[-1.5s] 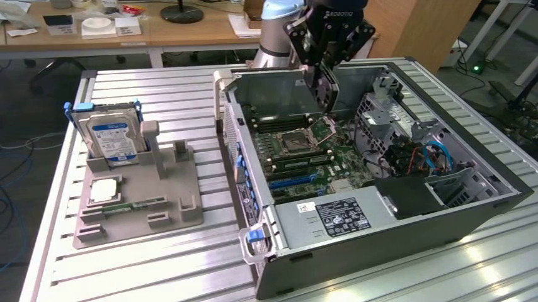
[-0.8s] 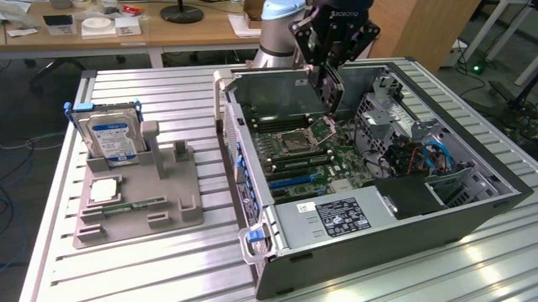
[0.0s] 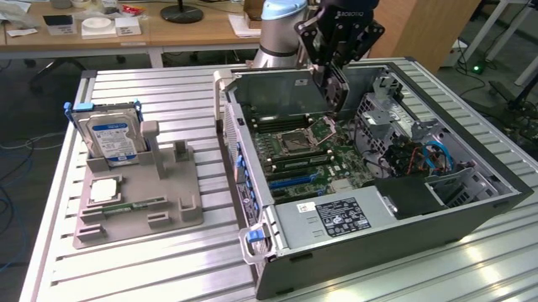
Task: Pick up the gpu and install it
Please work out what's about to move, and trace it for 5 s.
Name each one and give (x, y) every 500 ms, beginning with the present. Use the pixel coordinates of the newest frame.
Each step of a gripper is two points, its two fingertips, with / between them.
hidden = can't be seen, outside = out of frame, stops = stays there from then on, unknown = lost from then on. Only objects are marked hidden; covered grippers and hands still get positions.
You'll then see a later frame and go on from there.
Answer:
gripper: (329, 83)/(320, 84) (334, 83)/(324, 84) (338, 82)/(329, 83) (342, 82)/(333, 83) stops

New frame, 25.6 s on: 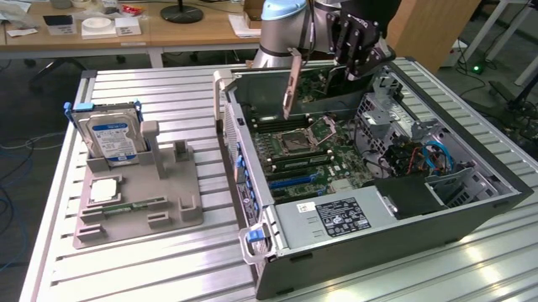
graphics card: (331, 81) (331, 83) (330, 84) (330, 86) (330, 87) (329, 89) (329, 90) stops
gripper: (338, 82)/(344, 89) (338, 84)/(343, 91) (337, 86)/(342, 92) (337, 87)/(342, 94) (336, 89)/(341, 95) (336, 90)/(341, 96) (335, 91)/(341, 97) (335, 92)/(340, 99) stops

